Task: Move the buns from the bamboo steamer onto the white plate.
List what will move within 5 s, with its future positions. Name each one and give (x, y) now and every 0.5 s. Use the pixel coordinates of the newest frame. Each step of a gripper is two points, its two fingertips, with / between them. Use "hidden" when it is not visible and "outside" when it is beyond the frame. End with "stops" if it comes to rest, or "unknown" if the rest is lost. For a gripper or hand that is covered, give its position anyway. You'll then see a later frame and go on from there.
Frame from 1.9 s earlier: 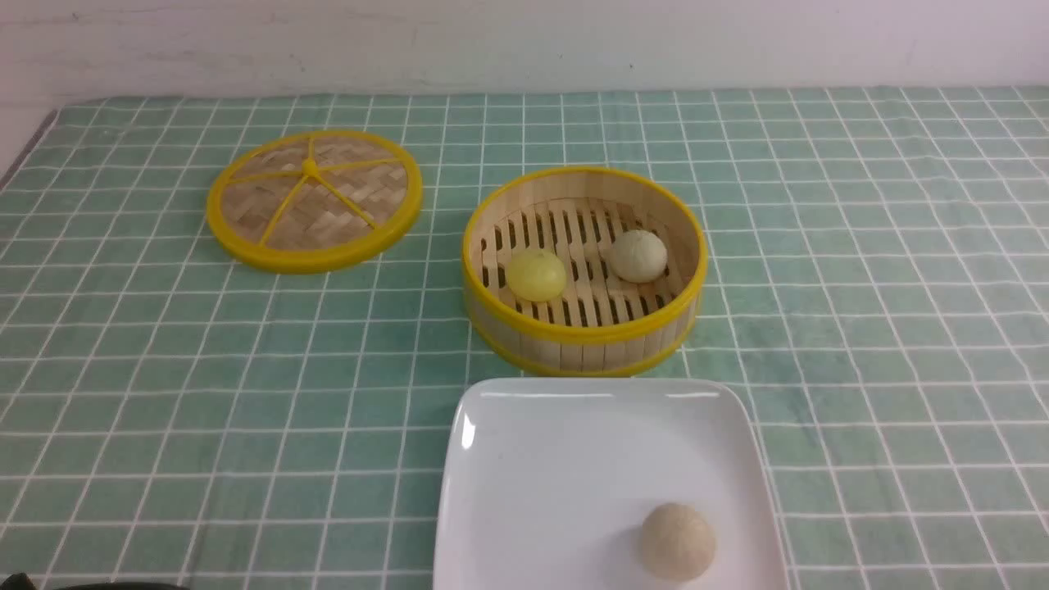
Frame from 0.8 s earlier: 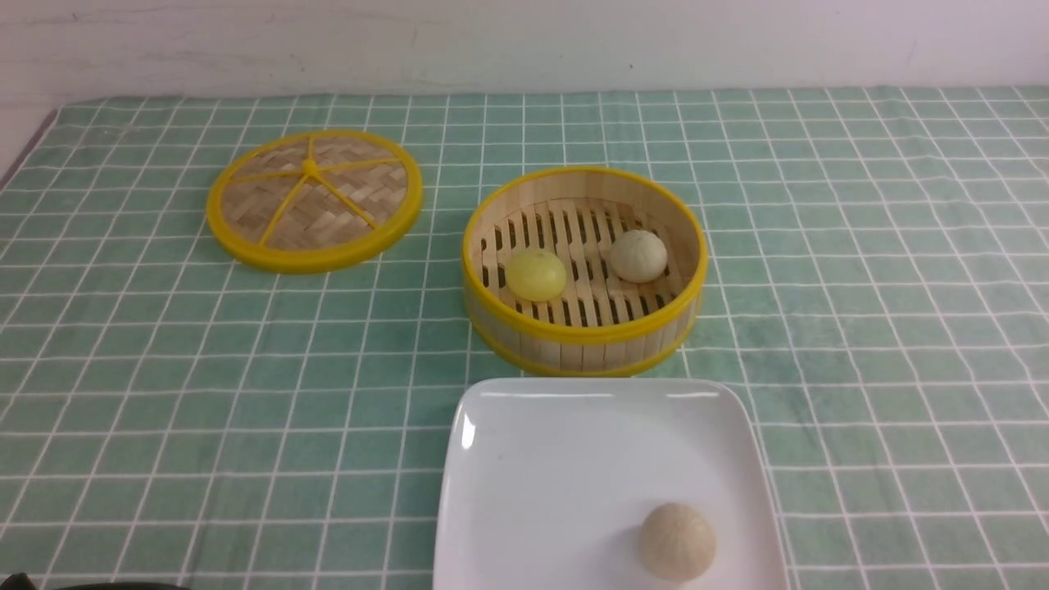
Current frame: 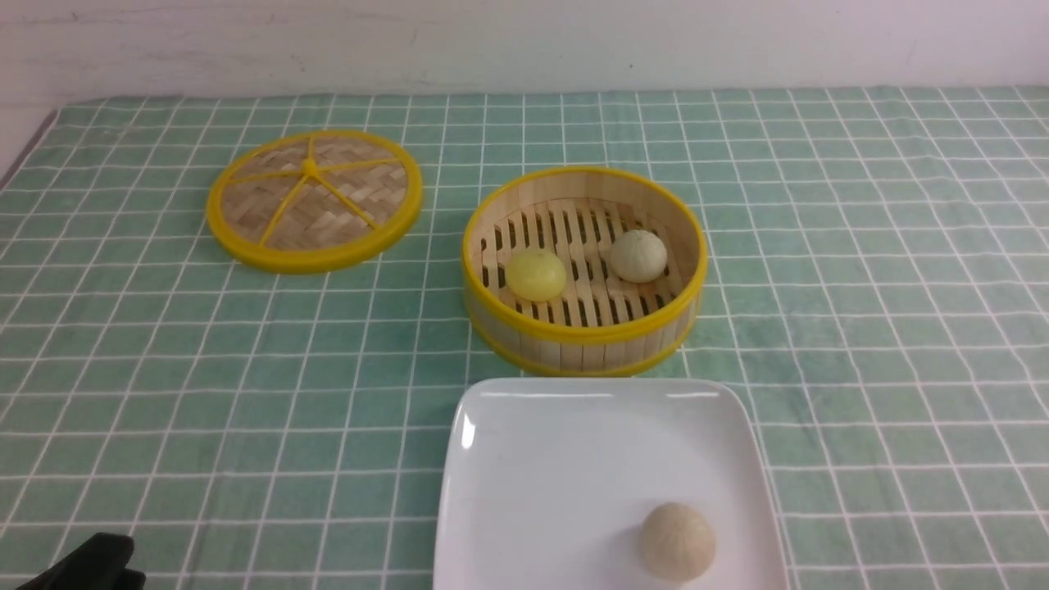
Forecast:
off-white bun: (638, 256) (638, 256) (638, 256) (638, 256) (638, 256) (638, 256) (707, 263) (655, 425) (649, 464) stops
robot's left gripper: (119, 577)/(108, 546) (54, 515)/(48, 486) (210, 578)/(210, 578) outside outside outside/(251, 577) outside/(248, 570) outside/(247, 568) (209, 583)/(245, 560) (183, 476)/(187, 474) (442, 300)/(443, 300)
robot's right gripper: outside outside outside (756, 460)/(767, 456) (664, 267)/(705, 254) (636, 260)/(648, 255) (733, 249)/(737, 248) (638, 457)/(655, 449) (670, 383)/(719, 347) (1012, 515)/(1012, 515) outside

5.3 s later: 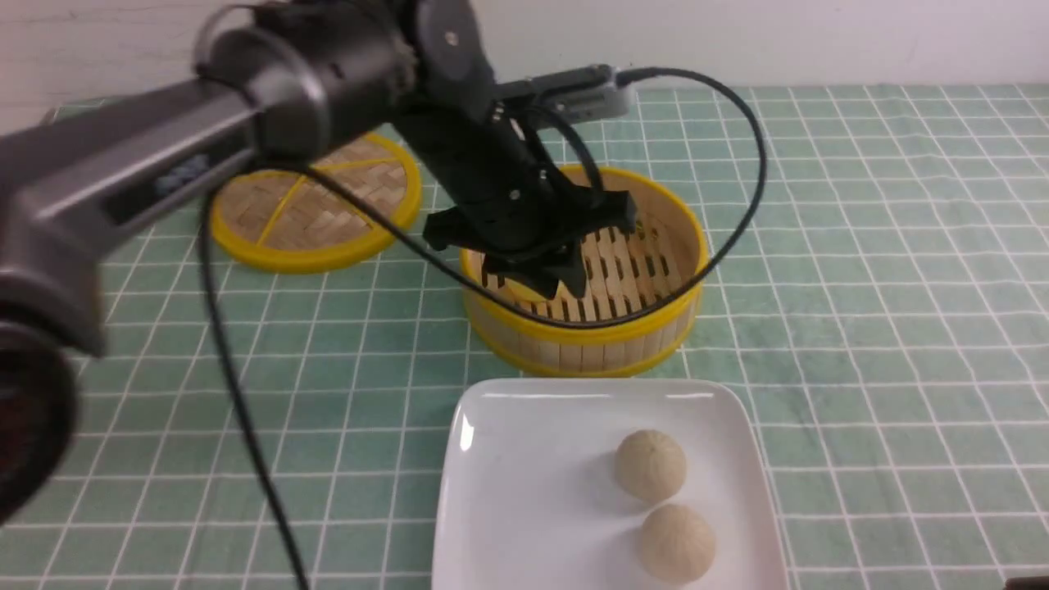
yellow bun: (534, 274) (534, 274) (542, 207) (548, 260) (555, 493) (549, 510) stops
robot's left gripper: (558, 288)/(583, 286) (505, 234)/(557, 242) (537, 273)/(543, 274) (518, 111)/(521, 111) (549, 492)/(565, 496) (545, 419)/(613, 433) (526, 355)/(554, 362) (524, 355)/(525, 355) (496, 342)/(497, 342) (496, 332)/(498, 332) (366, 215)/(369, 216)

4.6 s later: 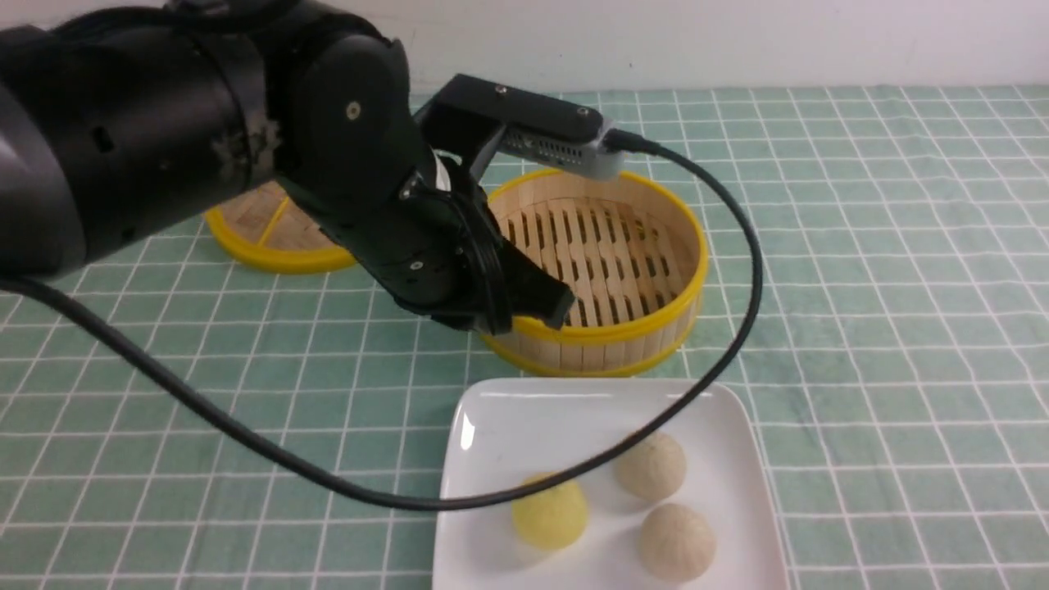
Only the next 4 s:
robot's left gripper: (486, 312)/(488, 313) (313, 259)/(316, 260) (227, 413)/(230, 414) (255, 531)/(260, 533) (159, 574)/(167, 575) outside outside stops

